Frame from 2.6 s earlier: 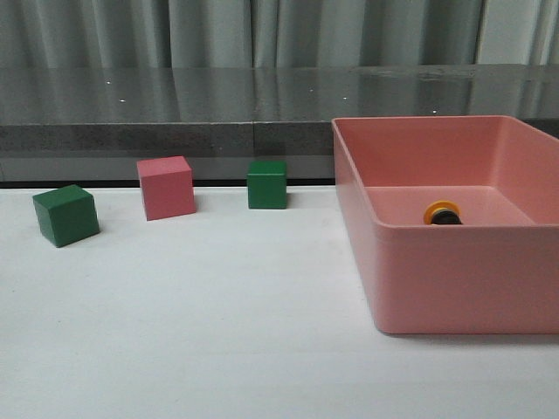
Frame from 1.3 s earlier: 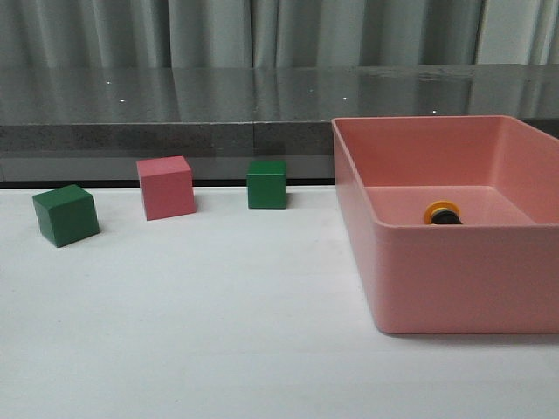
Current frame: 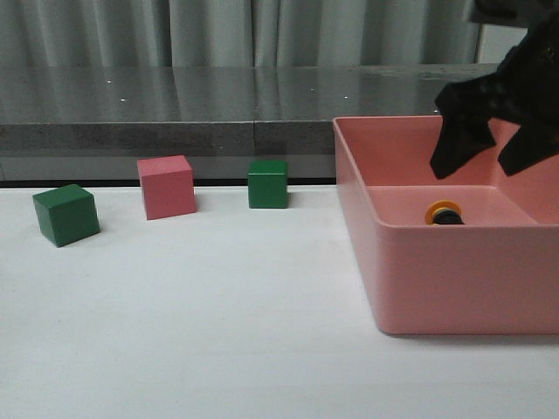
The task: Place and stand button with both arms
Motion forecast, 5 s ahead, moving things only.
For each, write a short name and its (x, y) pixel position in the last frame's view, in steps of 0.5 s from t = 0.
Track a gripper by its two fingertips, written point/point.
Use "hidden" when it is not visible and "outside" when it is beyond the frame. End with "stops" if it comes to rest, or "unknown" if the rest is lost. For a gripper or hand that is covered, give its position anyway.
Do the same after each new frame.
yellow-capped push button: (447, 223) (447, 223) (445, 196) (281, 71) (187, 240) (194, 263) (198, 267) stops
robot's right gripper: (449, 176)/(507, 176) (444, 250)/(497, 249) (435, 211)/(468, 212) (276, 94)/(300, 87) (200, 258)/(209, 234) (205, 280)/(212, 255) (188, 230)/(204, 199) outside outside outside outside

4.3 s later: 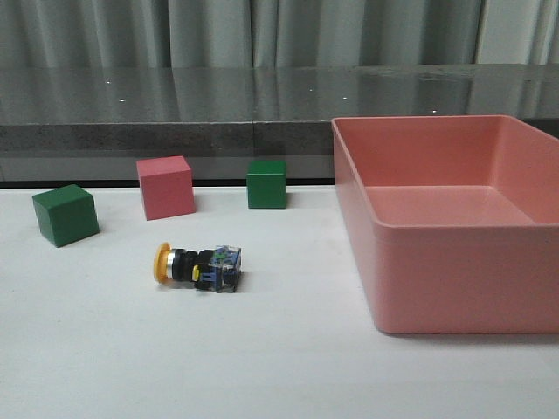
robot's left gripper: outside outside outside outside (37, 50)/(92, 59) (92, 123)/(135, 144) (107, 123)/(148, 147) (115, 122)/(154, 148) (135, 108)/(158, 131) (146, 93)/(158, 104) (174, 193)/(169, 215)

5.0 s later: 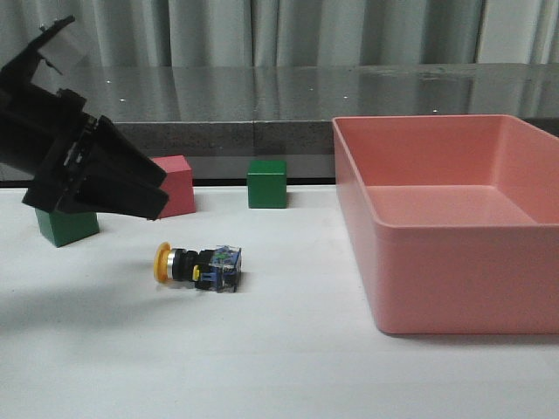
yellow-capped push button: (198, 267) (198, 267) (200, 267) (191, 259) (167, 242) (142, 224) (123, 227) (117, 248) stops
robot's left gripper: (174, 193)/(169, 215) (179, 234)/(174, 260) (190, 234)/(187, 265) (207, 267)/(204, 288) (166, 177)/(160, 197) (113, 171)/(93, 192) (119, 224)/(98, 244) (119, 224)/(96, 249) (119, 184)/(82, 229) outside outside

